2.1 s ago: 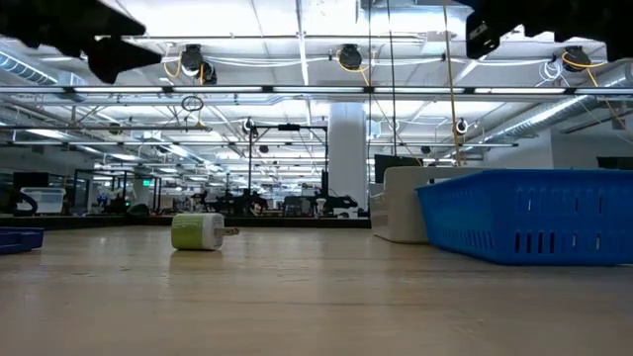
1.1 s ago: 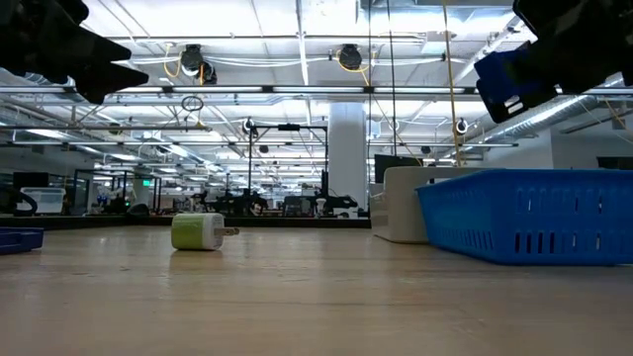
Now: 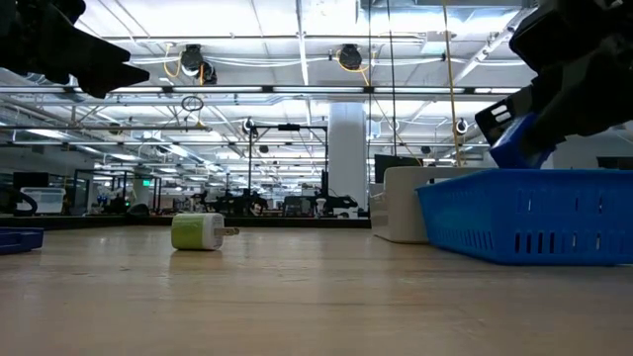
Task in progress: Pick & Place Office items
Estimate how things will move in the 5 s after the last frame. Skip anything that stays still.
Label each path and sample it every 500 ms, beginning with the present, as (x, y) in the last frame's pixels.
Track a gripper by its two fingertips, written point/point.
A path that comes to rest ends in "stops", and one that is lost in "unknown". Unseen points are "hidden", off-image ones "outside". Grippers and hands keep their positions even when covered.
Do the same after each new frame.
bright blue box: (521, 143) (518, 148) (517, 154) (519, 161) hidden hidden hidden hidden hidden hidden hidden
robot's left gripper: (150, 76)/(131, 58) (149, 75)/(132, 59) (149, 76)/(131, 58) (149, 75)/(132, 59) (149, 76)/(131, 59) (149, 76)/(131, 59) (149, 75)/(132, 59) (149, 75)/(131, 58) (151, 59)/(135, 32) (151, 90)/(141, 52) (60, 147)/(75, 104)
robot's right gripper: (525, 115)/(513, 122) (522, 122)/(507, 128) (516, 123)/(502, 130) (515, 126)/(499, 134) (515, 126)/(499, 133) (515, 122)/(496, 132) (505, 94)/(483, 107) (489, 21)/(464, 44) outside outside/(442, 17) outside/(443, 25)

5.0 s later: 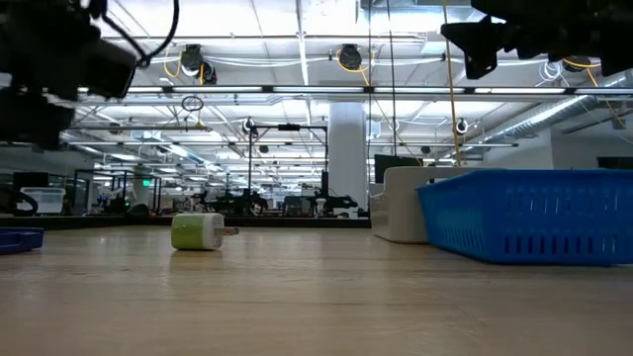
red charger: hidden hidden hidden hidden hidden hidden hidden (101, 181) (199, 141) (270, 99) (280, 74)
robot's left gripper: (60, 147)/(75, 104) outside outside outside outside outside outside (15, 220)/(29, 222) (226, 141)/(236, 138) (281, 104)/(287, 96) (293, 73)/(294, 61)
robot's right gripper: outside/(443, 25) (468, 5)/(443, 29) (469, 12)/(444, 34) (473, 29)/(448, 50) (473, 29)/(448, 50) (473, 30)/(448, 50) (474, 31)/(448, 52) (473, 28)/(447, 49) (443, 28)/(426, 47) (395, 68)/(395, 78) (335, 72)/(339, 80)

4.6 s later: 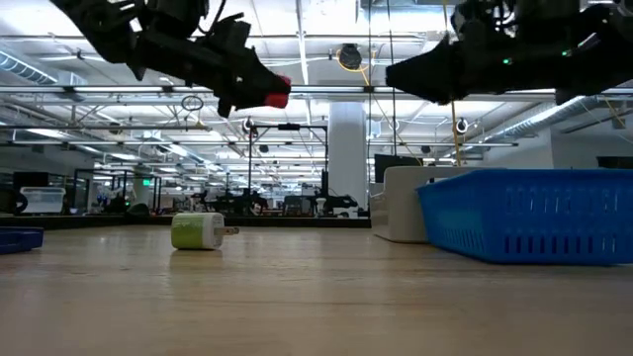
red charger: (277, 92) (281, 70) (284, 56) (292, 51) (299, 50) (298, 52) (296, 52) (295, 53) (295, 54) (298, 52) (316, 41)
robot's left gripper: (284, 98)/(289, 89) (294, 68)/(294, 56) (295, 59)/(295, 42) (306, 70)/(307, 52) (311, 60)/(310, 40) (311, 57)/(310, 33) (311, 56)/(309, 31) (311, 54)/(309, 30) (311, 43)/(304, 1) (277, 60)/(267, 24) (241, 65)/(229, 39)
robot's right gripper: (385, 70)/(386, 80) (326, 77)/(331, 81) (311, 81)/(320, 65) (306, 68)/(317, 51) (305, 53)/(315, 40) (305, 57)/(315, 43) (306, 54)/(311, 45) (305, 53)/(310, 44) (305, 58)/(310, 50) (307, 50)/(312, 47) (326, 36)/(328, 42)

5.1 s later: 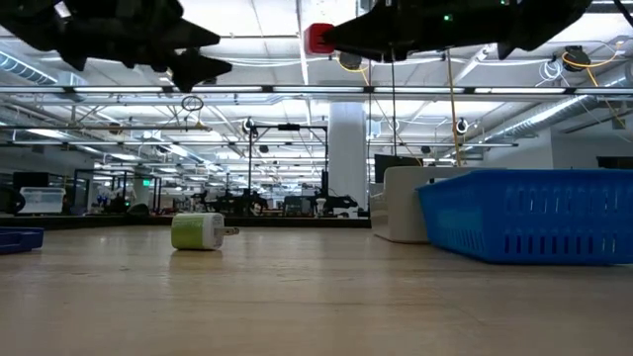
red charger: (319, 39) (381, 45) (420, 72) (430, 109) (442, 138) (462, 166) hidden hidden hidden hidden hidden
robot's left gripper: (232, 65)/(220, 40) (205, 69)/(196, 46) (200, 88)/(194, 68) (195, 106)/(196, 89) stops
robot's right gripper: (332, 37)/(334, 43) (391, 41)/(391, 51) (427, 65)/(426, 77) (438, 97)/(436, 108) (452, 128)/(449, 138) (467, 148)/(465, 156) (473, 172)/(469, 177) (470, 176)/(468, 179) (471, 175)/(468, 179) (471, 175)/(468, 179) (459, 164)/(456, 170)

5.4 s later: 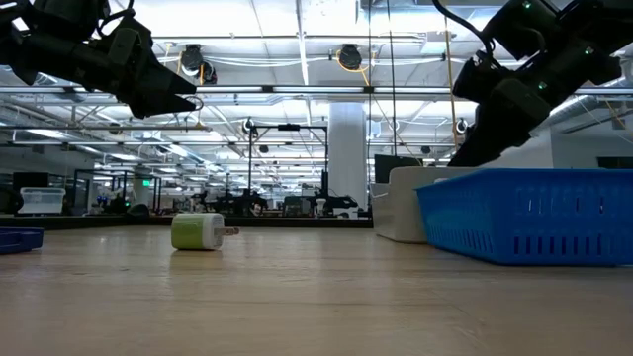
dark navy box: (16, 240) (16, 240) (16, 240) (16, 240) (16, 240) (16, 240) (16, 240) (16, 240) (16, 240) (10, 237) (4, 233)
robot's left gripper: (196, 105)/(196, 90) (196, 106)/(196, 90) (196, 105)/(196, 90) (196, 105)/(196, 89) (202, 69)/(202, 47) (202, 69)/(202, 38) (198, 61)/(185, 16) (129, 81)/(123, 25) outside/(25, 176) outside outside
robot's right gripper: (454, 159)/(451, 167) (429, 130)/(427, 140) (406, 78)/(404, 94) (413, 47)/(402, 66) (437, 7)/(421, 30) (461, 5)/(442, 29) (461, 2)/(442, 26) (461, 1)/(442, 25) outside/(442, 14) outside/(442, 5) outside/(442, 6)

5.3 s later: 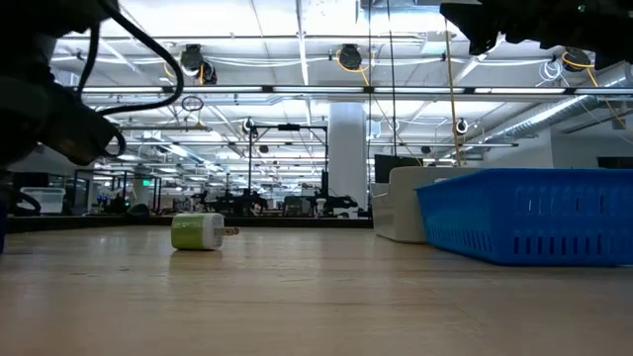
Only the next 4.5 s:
dark navy box: (0, 230) (0, 230) (0, 229) (1, 227) (1, 226) (102, 180) (238, 133) (248, 110) (232, 94) (254, 78)
robot's left gripper: outside outside outside outside outside (75, 208)/(72, 209) (246, 141)/(248, 141) (266, 158)/(267, 158) (239, 101)/(239, 99) (274, 90)/(273, 87)
robot's right gripper: outside/(442, 6) outside/(442, 7) outside/(442, 7) outside/(442, 7) outside/(442, 7) (452, 3)/(434, 22) (420, 42)/(411, 55) (416, 51)/(409, 67) (410, 48)/(404, 67) (349, 60)/(349, 79)

